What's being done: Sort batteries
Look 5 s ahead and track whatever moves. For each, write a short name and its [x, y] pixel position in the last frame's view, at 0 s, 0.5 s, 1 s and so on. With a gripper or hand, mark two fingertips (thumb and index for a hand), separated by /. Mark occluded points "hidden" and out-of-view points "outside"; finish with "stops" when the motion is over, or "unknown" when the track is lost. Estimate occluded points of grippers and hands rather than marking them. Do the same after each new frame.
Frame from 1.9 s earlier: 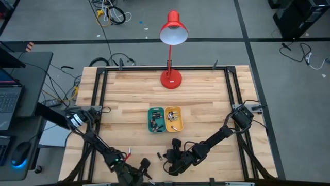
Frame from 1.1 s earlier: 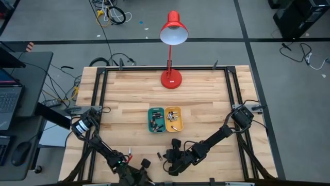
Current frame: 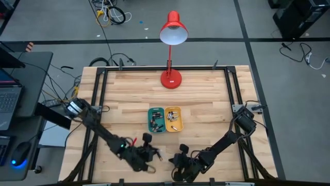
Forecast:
silver battery: [159, 151] [164, 139] [170, 128] [172, 123] stops
robot's left gripper: [159, 150]/[159, 151] [170, 127]/[170, 128] [171, 117]/[171, 124] [165, 137]/[164, 145] [146, 150]/[145, 158] [135, 146]/[135, 153] [129, 148]/[129, 155] [132, 147]/[132, 154] [136, 149]/[136, 156] stops
robot's right gripper: [169, 161]/[169, 161] [169, 159]/[169, 159] [169, 153]/[169, 152] [168, 154]/[170, 152] [159, 159]/[162, 154] [157, 157]/[161, 151] [161, 156]/[166, 151] [159, 153]/[163, 147] [159, 160]/[163, 154] [163, 156]/[165, 152] [163, 153]/[164, 152]

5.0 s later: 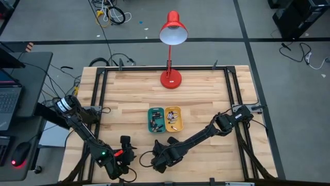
silver battery: hidden hidden hidden [130, 151] [130, 151] [130, 151] [130, 151] [130, 151] [130, 151] [139, 149] [156, 137]
robot's left gripper: [137, 149]/[136, 156] [136, 150]/[136, 157] [134, 150]/[134, 158] [130, 146]/[130, 154] [127, 149]/[127, 157] [128, 150]/[127, 161] [129, 147]/[129, 157] [130, 146]/[130, 157] [131, 148]/[131, 156] [137, 147]/[137, 155] [158, 135]/[158, 143]
robot's right gripper: [163, 153]/[164, 152] [159, 150]/[160, 149] [159, 146]/[160, 145] [156, 137]/[157, 136] [158, 122]/[160, 119] [157, 129]/[162, 122] [157, 134]/[161, 127] [157, 134]/[161, 127] [157, 135]/[162, 128] [168, 143]/[172, 137] [180, 146]/[185, 140]

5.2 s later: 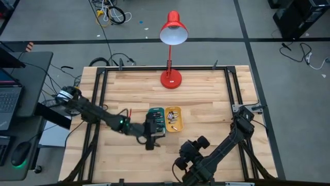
silver battery: [164, 131] [169, 121] [170, 117] [176, 127] stops
robot's left gripper: [164, 128]/[164, 136] [170, 115]/[170, 122] [172, 113]/[172, 121] [172, 116]/[172, 124] [166, 114]/[165, 123] [154, 118]/[152, 126] [152, 112]/[152, 119] [149, 108]/[150, 113] [139, 102]/[139, 106] [138, 99]/[139, 103] [136, 96]/[136, 98]
robot's right gripper: [183, 146]/[188, 141] [182, 146]/[188, 141] [182, 145]/[187, 139] [180, 143]/[185, 137] [176, 129]/[179, 126] [190, 112]/[190, 112] [178, 106]/[178, 106] [186, 99]/[186, 99] [200, 103]/[200, 103] [208, 100]/[208, 100] [208, 102]/[208, 102]

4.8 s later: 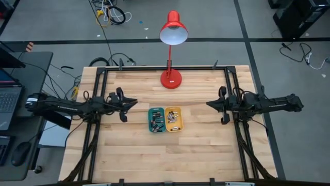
robot's left gripper: [137, 100]/[138, 102] [131, 97]/[132, 98] [131, 101]/[131, 101] [131, 101]/[131, 102] [129, 101]/[129, 101] [129, 103]/[129, 103] [129, 106]/[129, 106] stops
robot's right gripper: [206, 103]/[206, 103] [212, 101]/[212, 101] [206, 106]/[206, 106] [206, 107]/[206, 107] stops

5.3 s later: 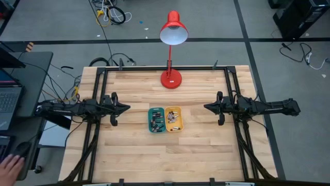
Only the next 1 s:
human hand: [1, 165]/[11, 154] [8, 158]/[18, 147] [8, 157]/[18, 146]

